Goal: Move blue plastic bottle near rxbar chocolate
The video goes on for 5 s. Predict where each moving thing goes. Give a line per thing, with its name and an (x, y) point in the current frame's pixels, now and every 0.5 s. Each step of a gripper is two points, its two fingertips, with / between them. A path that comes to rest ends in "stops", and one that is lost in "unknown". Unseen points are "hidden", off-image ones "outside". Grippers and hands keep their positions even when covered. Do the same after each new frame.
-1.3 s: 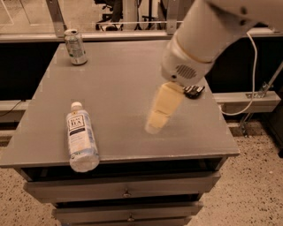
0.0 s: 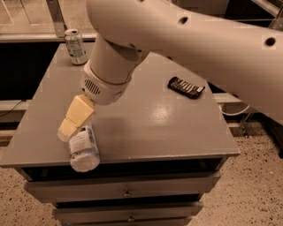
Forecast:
clear plastic bottle with blue-white label: (81, 139) (83, 138) (85, 136) (92, 131) (109, 113) (127, 95) (134, 89) (144, 87) (153, 78) (162, 66) (168, 56)
robot gripper: (62, 138)/(81, 122) (65, 140)/(86, 124) (67, 142)/(91, 126) (76, 139)/(97, 124) (95, 121)/(109, 108) (115, 102)/(125, 90) (122, 97)/(132, 84) (133, 95)/(142, 83) (144, 87)/(151, 75) (154, 75)/(161, 63) (162, 65)/(168, 53)

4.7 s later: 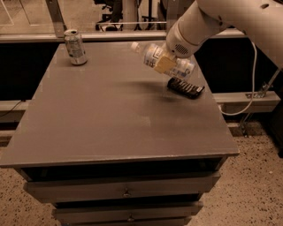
clear plastic bottle with blue-white label: (165, 61) (170, 53) (174, 53) (176, 57) (178, 60) (176, 66) stops
robot gripper: (158, 71)/(164, 59) (164, 62)/(169, 51) (168, 62)/(172, 50) (170, 65)/(174, 53) (172, 68)/(176, 56) (169, 73)/(174, 60) (166, 77)/(173, 59) (165, 79)/(173, 57) (176, 68)/(181, 54) (195, 66)/(199, 58) (205, 72)/(211, 64)

